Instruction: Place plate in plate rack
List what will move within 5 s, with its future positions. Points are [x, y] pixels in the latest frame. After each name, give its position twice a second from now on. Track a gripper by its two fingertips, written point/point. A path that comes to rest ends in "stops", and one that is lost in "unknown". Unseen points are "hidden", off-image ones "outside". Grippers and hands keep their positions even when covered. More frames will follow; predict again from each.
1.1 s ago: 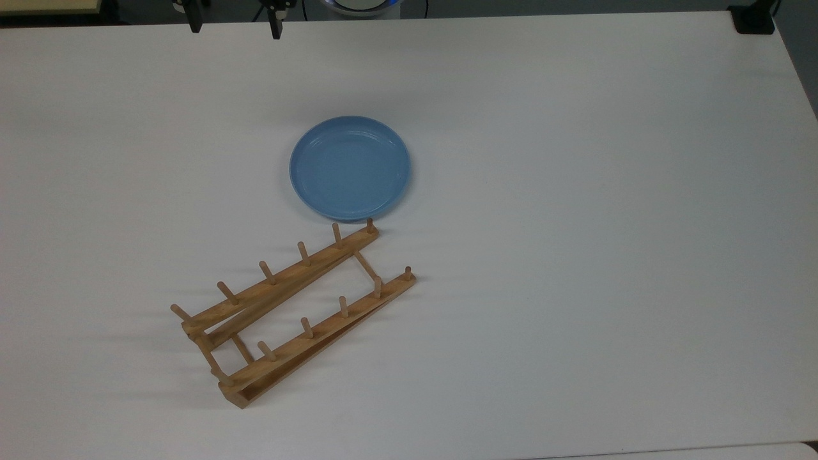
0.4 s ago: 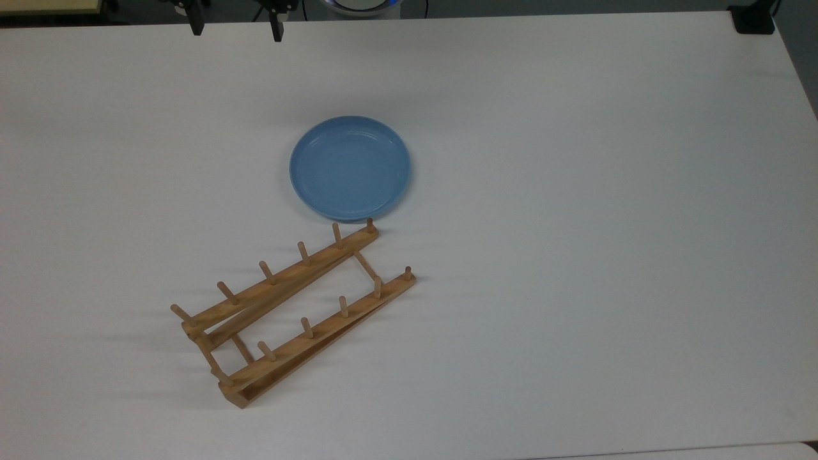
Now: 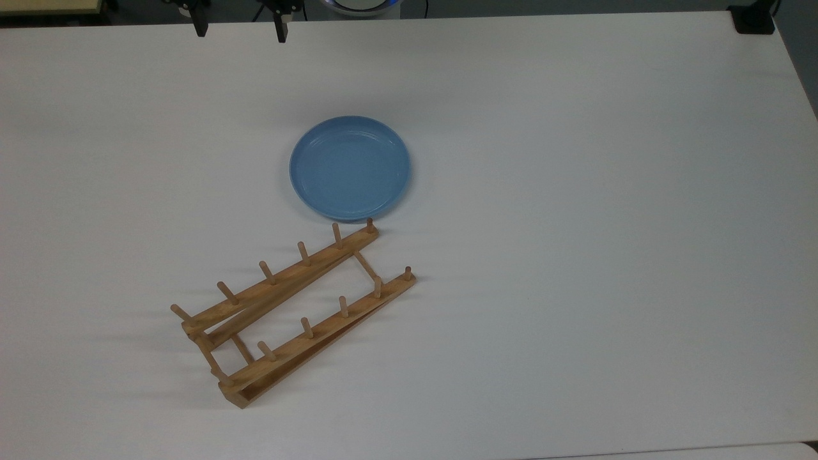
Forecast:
blue plate: [349, 169] [349, 169] [349, 169] [349, 169] [349, 169] [349, 169] [349, 169] [347, 178] [344, 191] [305, 185] [264, 184]
wooden plate rack: [297, 314] [297, 314] [297, 314] [297, 314] [297, 314] [297, 314] [297, 314] [297, 318] [298, 323] [300, 332] [300, 333]
gripper: [206, 34]/[279, 40] [208, 36]/[281, 42] [206, 36]/[279, 43] [199, 52]/[268, 43] [200, 104]/[263, 102] [256, 167]/[310, 172] [278, 179]/[322, 185] [294, 185]/[307, 188] [284, 187]/[292, 189] [239, 164]/[243, 164] [185, 136]/[189, 138]

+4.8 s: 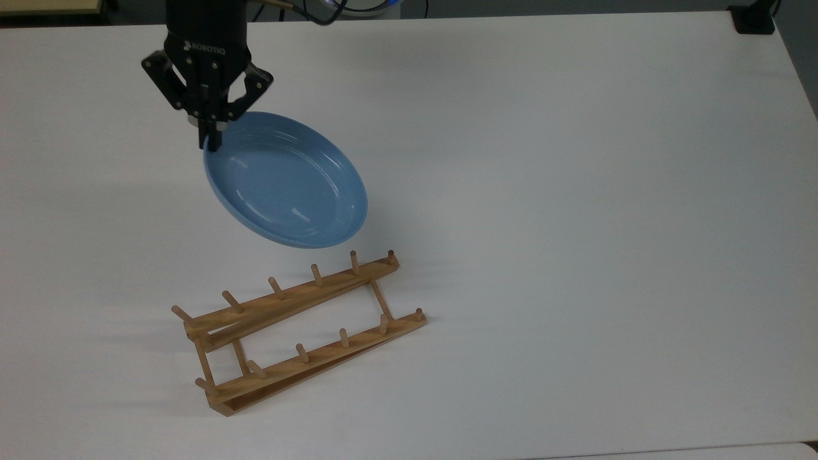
blue plate: [285, 179] [226, 192] [257, 225] [283, 268] [289, 283] [295, 297] [299, 302] stops
gripper: [204, 147]/[209, 148] [155, 123]/[159, 126] [187, 150]/[192, 153] [232, 205]/[236, 208] [242, 221]/[245, 223] [251, 235]/[255, 237] [243, 233]/[267, 252] [222, 196]/[284, 248] [239, 102]/[300, 151] [290, 24]/[347, 65] outside/[309, 14]

